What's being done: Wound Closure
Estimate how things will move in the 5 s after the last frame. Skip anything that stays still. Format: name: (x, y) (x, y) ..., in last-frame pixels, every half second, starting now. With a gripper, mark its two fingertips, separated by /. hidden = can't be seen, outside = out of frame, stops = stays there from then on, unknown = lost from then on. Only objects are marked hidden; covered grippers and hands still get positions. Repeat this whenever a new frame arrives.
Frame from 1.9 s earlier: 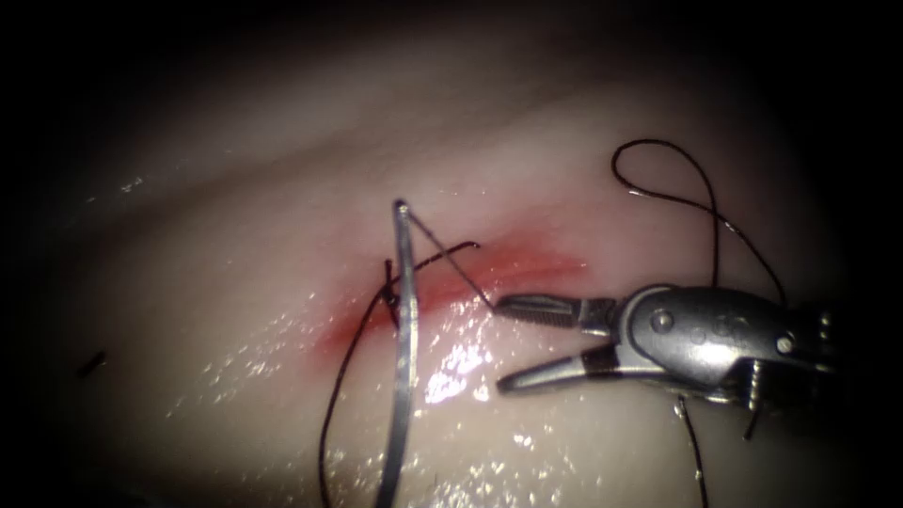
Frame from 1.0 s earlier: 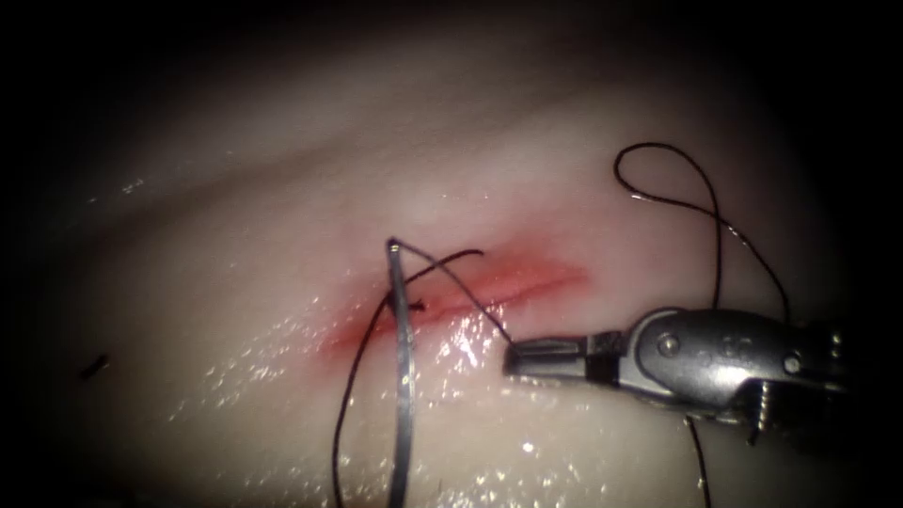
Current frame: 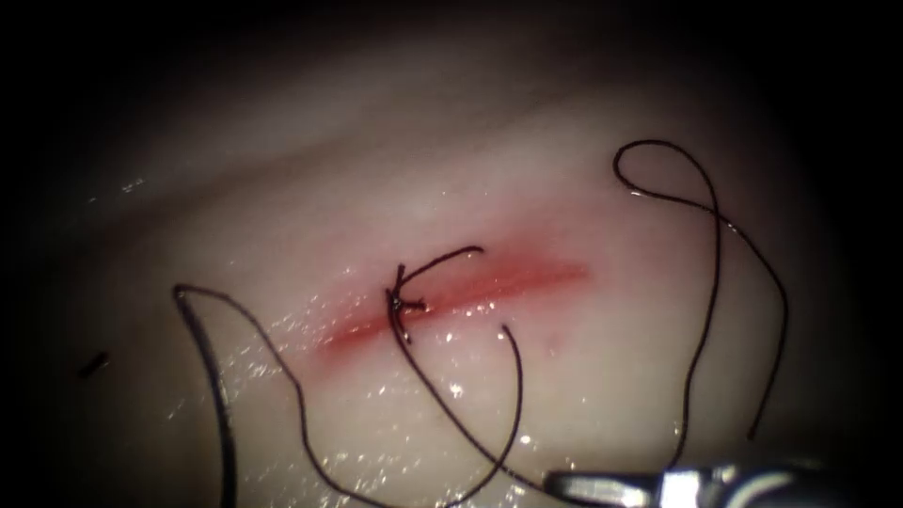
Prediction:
curved suture needle: (219, 402) (140, 367) (158, 367) (164, 372) (195, 392) (178, 392) (134, 364) (141, 358) (144, 361) (150, 369) (155, 373)
black suture thread: (515, 346) (487, 332) (491, 322) (498, 334) (515, 341) (501, 336) (483, 332) (483, 332) (477, 333) (474, 347) (473, 362)
left gripper: outside (161, 491)/(165, 502) (181, 485)/(186, 498) (187, 488)/(191, 501) outside outside (150, 473)/(155, 487) (159, 466)/(164, 480) (164, 470)/(169, 484) (171, 477)/(176, 490) (177, 479)/(182, 492)
right gripper: (546, 483)/(550, 506) (547, 317)/(550, 418) (487, 343)/(487, 360) (524, 428)/(524, 443) outside outside outside (519, 344)/(538, 449) (468, 350)/(470, 367) outside outside

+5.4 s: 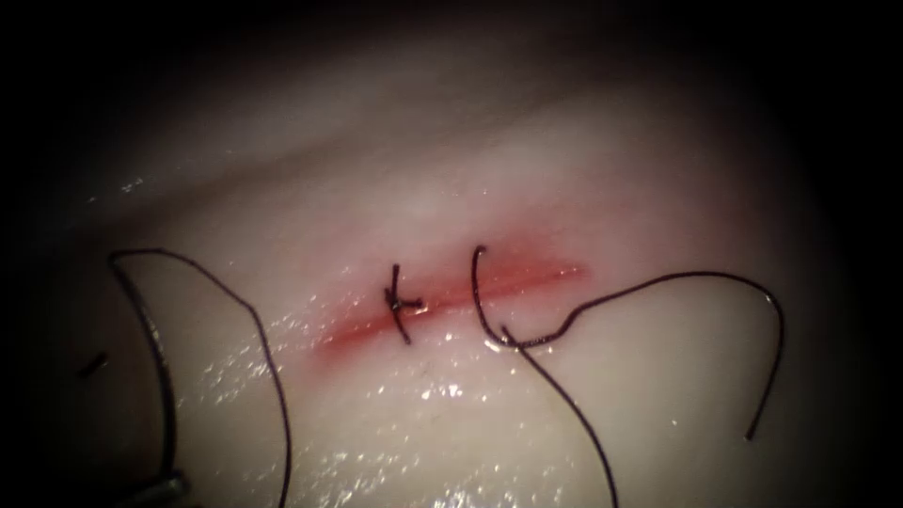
curved suture needle: (159, 373) (98, 340) hidden hidden hidden hidden hidden hidden hidden hidden hidden
black suture thread: (473, 375) (473, 369) (464, 367) (459, 365) (457, 364) (453, 365) (432, 368) (384, 371) (346, 374) stops
left gripper: (181, 477)/(186, 491) (118, 447)/(126, 466) outside outside outside outside outside outside (28, 369)/(31, 379) stops
right gripper: outside outside (779, 319)/(785, 429) (660, 294)/(669, 396) (553, 289)/(562, 382) (525, 322)/(531, 377) (526, 353)/(529, 368) outside outside (521, 327)/(552, 415) (543, 320)/(573, 406)

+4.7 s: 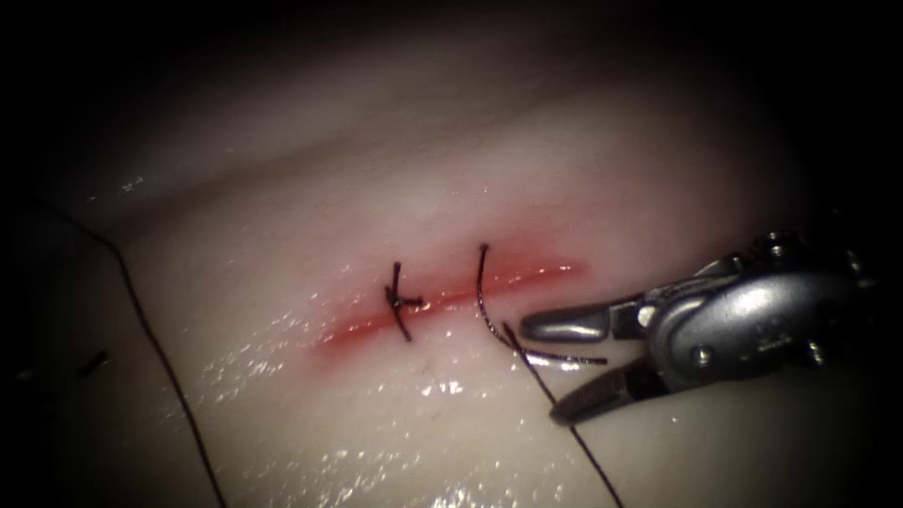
black suture thread: (350, 374) (350, 374) (345, 374) (341, 374) (341, 374) (340, 374) (341, 377) (339, 381) (325, 381) (318, 380) (317, 377)
right gripper: (521, 327)/(552, 415) (529, 328)/(559, 413) (503, 362)/(523, 417) (499, 397)/(496, 422) (510, 406)/(490, 453) (510, 398)/(480, 449) (511, 402)/(490, 429) (541, 452)/(535, 463) (579, 495)/(573, 500) outside outside

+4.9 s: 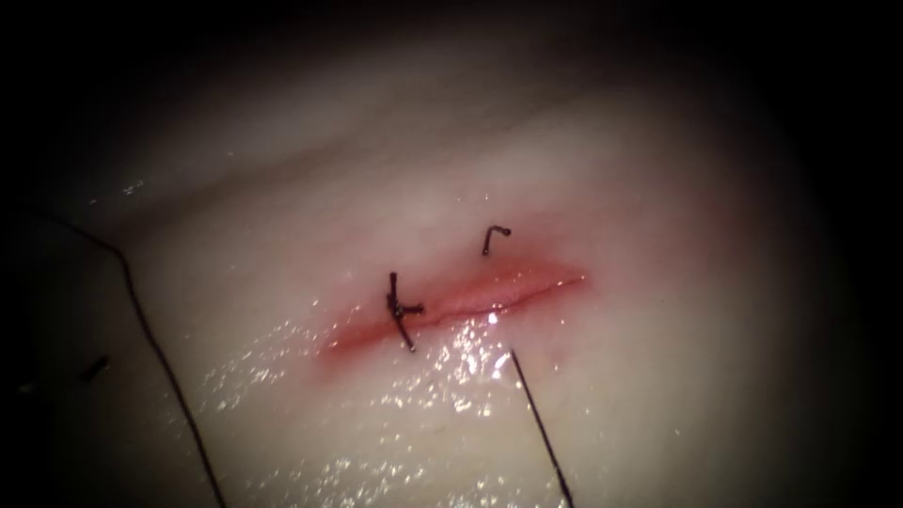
curved suture needle: hidden hidden hidden hidden hidden hidden hidden hidden (145, 197) (241, 143) (283, 118)
black suture thread: (316, 378) (319, 373) (319, 373) (319, 373) (320, 369) (323, 361) (329, 358) (335, 355) (342, 344) (350, 322) (353, 312)
left gripper: (31, 384)/(34, 394) (34, 384)/(37, 394) (43, 385)/(46, 395) (47, 391)/(51, 402) (48, 398)/(52, 410) (62, 393)/(67, 406) (84, 335)/(92, 353) (107, 276)/(118, 300) (145, 208)/(166, 251) (208, 124)/(249, 207) (201, 114)/(270, 230)
right gripper: outside (673, 389)/(666, 506) (676, 187)/(672, 309) (520, 189)/(524, 260) (467, 202)/(469, 219) (465, 146)/(467, 161) (476, 112)/(479, 127) (487, 79)/(491, 93) (531, 54)/(533, 73) (624, 41)/(620, 75) (652, 84)/(650, 146)

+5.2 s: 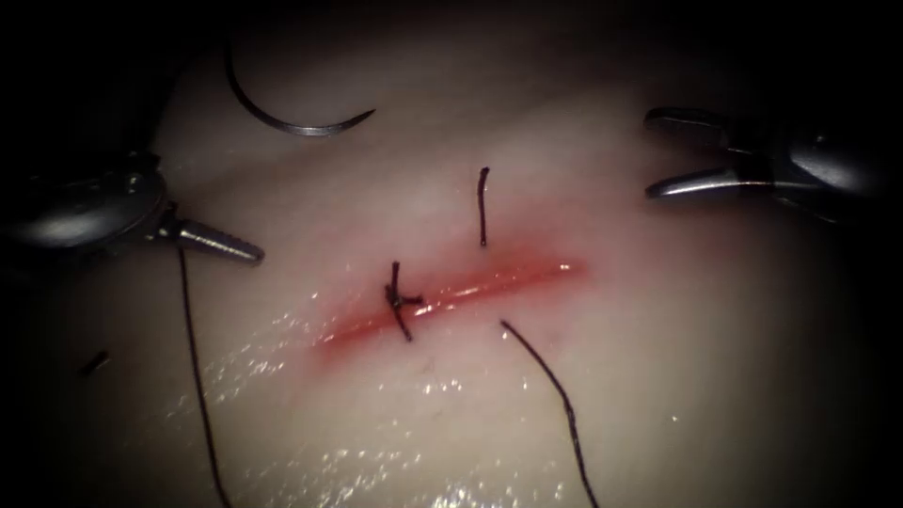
left gripper: (181, 130)/(262, 257) (394, 268)/(425, 453) (583, 405)/(569, 499) (627, 454)/(611, 506) (634, 481)/(626, 506) (642, 506)/(642, 506) (612, 465)/(610, 478) (586, 432)/(582, 448) (576, 407)/(565, 457) (578, 376)/(556, 482) (580, 344)/(547, 506)
right gripper: (646, 117)/(646, 192) (657, 134)/(659, 213) (669, 151)/(677, 251) (671, 163)/(679, 267) (670, 174)/(677, 278) (669, 185)/(676, 289) (604, 256)/(615, 356) (500, 280)/(521, 384) (471, 277)/(491, 365) (492, 277)/(504, 329) (512, 277)/(516, 294)

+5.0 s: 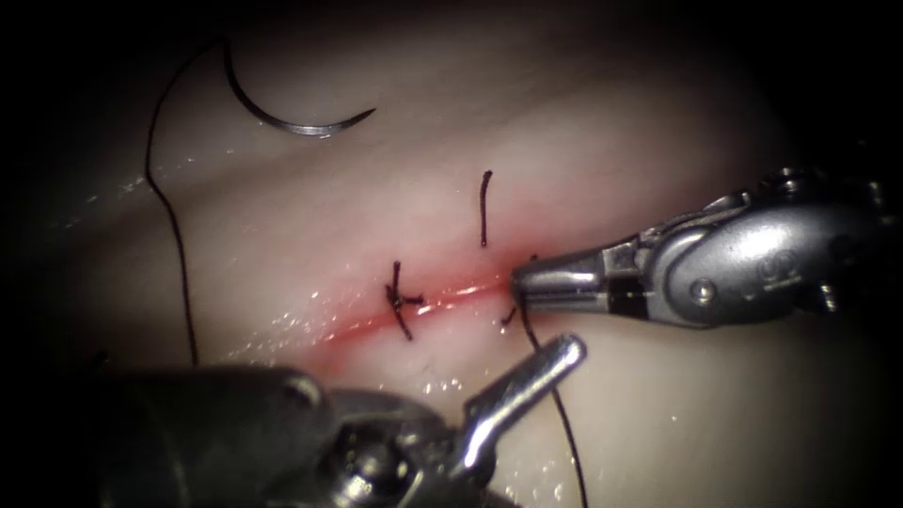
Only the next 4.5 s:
black suture thread: (356, 305) (370, 300) (378, 294) (378, 296) (362, 303) (345, 306) (323, 297) (323, 290) (343, 288) (350, 291)
left gripper: (580, 344)/(547, 506) (596, 372)/(559, 460) (656, 425)/(611, 490) (657, 456)/(626, 506) (520, 470)/(505, 502) (392, 476)/(391, 492) (322, 447)/(322, 464) (311, 382)/(311, 399) (319, 267)/(319, 284) (337, 258)/(337, 272)
right gripper: (512, 277)/(516, 294) (543, 230)/(547, 247) (552, 181)/(555, 198) (542, 192)/(545, 209) (542, 215)/(556, 285) (550, 222)/(569, 324) (541, 160)/(546, 216) (373, 136)/(375, 156) (347, 230)/(349, 249) (363, 207)/(364, 227)

